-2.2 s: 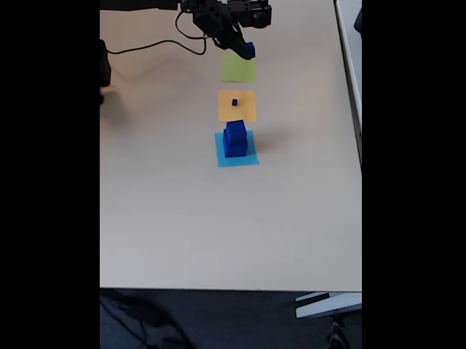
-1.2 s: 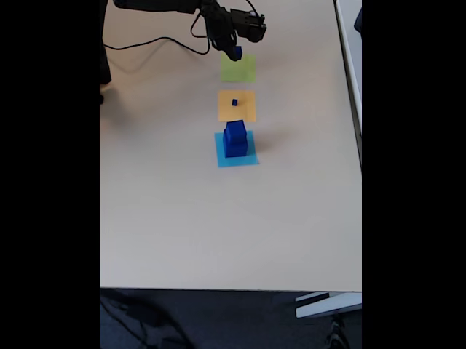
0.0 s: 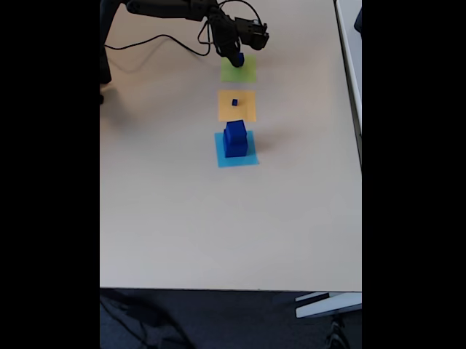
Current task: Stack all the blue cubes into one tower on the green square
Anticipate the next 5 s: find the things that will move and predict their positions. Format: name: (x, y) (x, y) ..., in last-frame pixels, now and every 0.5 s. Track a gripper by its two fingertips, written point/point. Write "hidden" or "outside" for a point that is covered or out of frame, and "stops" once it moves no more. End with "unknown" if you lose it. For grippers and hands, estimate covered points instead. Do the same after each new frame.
gripper: (239, 59)/(240, 65) (237, 61)/(238, 68) (238, 63)/(239, 74) (261, 40)/(267, 55) (266, 55)/(272, 68) (248, 76)/(253, 89) (241, 88)/(245, 101) (239, 94)/(242, 106) stops

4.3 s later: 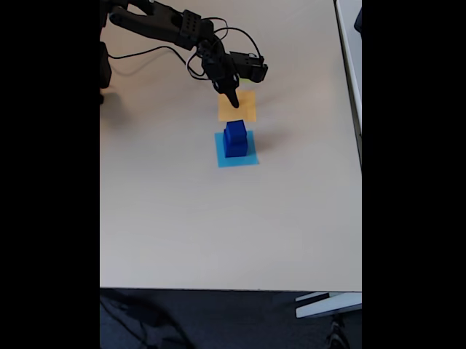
gripper: (236, 96)/(238, 106) (238, 95)/(240, 105) (238, 98)/(240, 107) (238, 98)/(239, 105) (237, 98)/(238, 104) (237, 99)/(238, 103) (237, 99)/(237, 102) (236, 100)/(237, 102) (238, 98)/(239, 99) (253, 84)/(254, 85) (253, 45)/(253, 47)

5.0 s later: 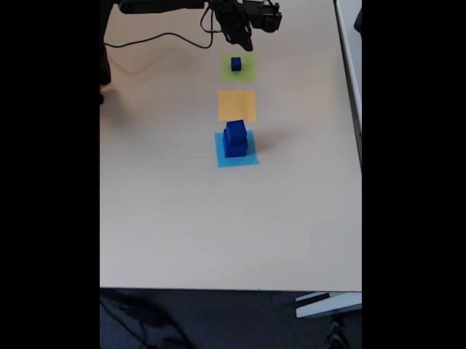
gripper: (253, 45)/(253, 47) (242, 48)/(242, 50) (240, 53)/(240, 55) (239, 56)/(239, 58) (239, 57)/(239, 59) (239, 58)/(239, 60) (241, 56)/(241, 59) (242, 56)/(244, 62) (271, 30)/(282, 39) (268, 64)/(279, 76) (255, 96)/(263, 113)

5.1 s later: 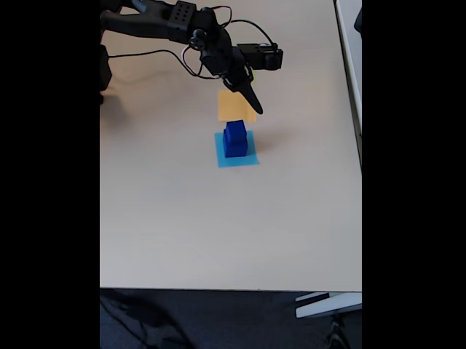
medium blue cube: (236, 132) (236, 132) (236, 132) (236, 132) (235, 128) (235, 123) (241, 110) (244, 98) (241, 96) (238, 98) (237, 100)
gripper: (254, 97)/(262, 115) (247, 110)/(252, 128) (243, 115)/(248, 132) (239, 122)/(242, 139) (239, 123)/(241, 134) (239, 122)/(241, 132) (247, 103)/(250, 112) (246, 91)/(248, 101) (245, 92)/(247, 101) (242, 94)/(243, 104) (241, 96)/(243, 106)

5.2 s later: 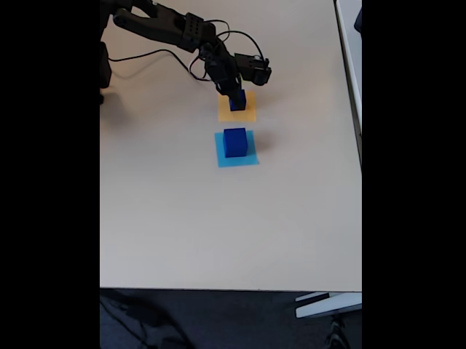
gripper: (241, 96)/(243, 108) (242, 96)/(246, 111) (277, 66)/(289, 79) (278, 29)/(287, 45) (257, 31)/(261, 47) (245, 41)/(249, 57) (241, 50)/(244, 65) (240, 54)/(243, 67) (239, 54)/(241, 66) stops

